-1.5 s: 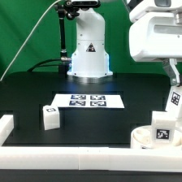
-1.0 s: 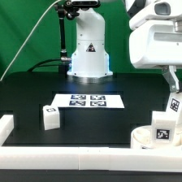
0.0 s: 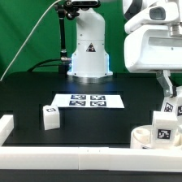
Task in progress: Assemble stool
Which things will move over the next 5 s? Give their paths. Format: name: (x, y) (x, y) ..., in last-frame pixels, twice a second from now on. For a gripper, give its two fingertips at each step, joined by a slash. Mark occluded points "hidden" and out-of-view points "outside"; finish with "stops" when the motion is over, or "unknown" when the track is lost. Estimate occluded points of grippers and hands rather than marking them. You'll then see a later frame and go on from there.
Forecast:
white stool leg: (173, 110) (173, 111) (174, 112) stops
white stool leg: (164, 131) (166, 131) (167, 131) stops
gripper: (175, 95)/outside (174, 99)/outside (175, 100)/outside (171, 99)/outside (166, 95)/outside (170, 82)/outside (170, 84)/outside (172, 85)/outside (172, 88)/outside (178, 90)/outside outside/(179, 85)

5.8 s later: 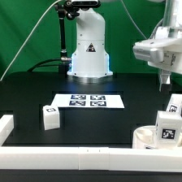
white stool leg: (175, 113) (175, 113) (177, 113) (174, 114) (171, 115) (168, 116) (167, 117) (169, 117) (170, 118) (171, 118) (172, 118)
white stool leg: (168, 131) (168, 131) (167, 130) (157, 127) (144, 123) (132, 119) (130, 118) (133, 117) (139, 119) (144, 123) (147, 126)
round white stool seat: (160, 140) (160, 140) (160, 140) (156, 139) (151, 137) (146, 136) (148, 136) (152, 136) (158, 137) (159, 139) (159, 139)
gripper: outside/(167, 93) outside/(167, 98) (180, 105)/(172, 100) (175, 104)/(169, 99) (168, 104)/(171, 99) (159, 104)/(169, 100) (157, 104)/(172, 102) (159, 104)/(177, 104) (165, 104)/outside (171, 104)/outside (176, 103)/outside

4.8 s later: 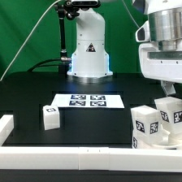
gripper: (175, 103)/outside (174, 102)/outside (172, 87)/outside (168, 91)/outside (166, 93)/outside (167, 96)/outside (168, 98)/outside (180, 101)/outside outside outside/(175, 102) outside/(173, 104)

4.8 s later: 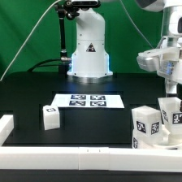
white stool leg: (173, 118) (174, 119) (174, 119) (173, 119) (173, 119) (175, 119) (177, 119) (177, 120) (178, 121) stops
white stool leg: (147, 126) (147, 127) (147, 127) (143, 127) (142, 126) (143, 126) (146, 127) (148, 126) stops
round white stool seat: (160, 139) (160, 140) (160, 140) (156, 140) (155, 140) (156, 140) (157, 140) stops
gripper: outside/(173, 103) (180, 109)/(175, 105) (178, 109)/(177, 104) (172, 109)/(180, 106) (170, 108)/outside (168, 107)/outside (170, 106)/outside (174, 106)/outside outside outside outside

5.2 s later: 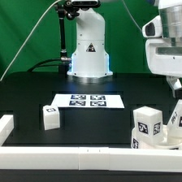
white stool leg: (178, 122) (178, 122) (178, 122) (178, 122) (178, 122) (178, 122) (177, 123) (176, 123) (175, 125) stops
white stool leg: (148, 127) (148, 127) (148, 127) (148, 127) (148, 127) (148, 127) (147, 126) (146, 126) (142, 127) (142, 127) (144, 125)
gripper: outside (174, 102)/outside (172, 105)/outside (179, 108)/outside (180, 111)/outside outside outside/(177, 107) (180, 113)/(179, 108) (173, 114)/(180, 110) (172, 114)/outside (169, 113)/outside

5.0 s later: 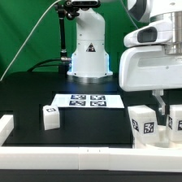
white stool leg: (177, 125) (175, 125) (173, 125) (173, 124) (174, 124) stops
gripper: (169, 113)/outside (168, 113)/outside (170, 112)/outside (175, 112)/outside (179, 111)/outside (180, 111)/outside outside (178, 100)/outside (174, 98)/outside (169, 99)/outside (171, 99)/outside

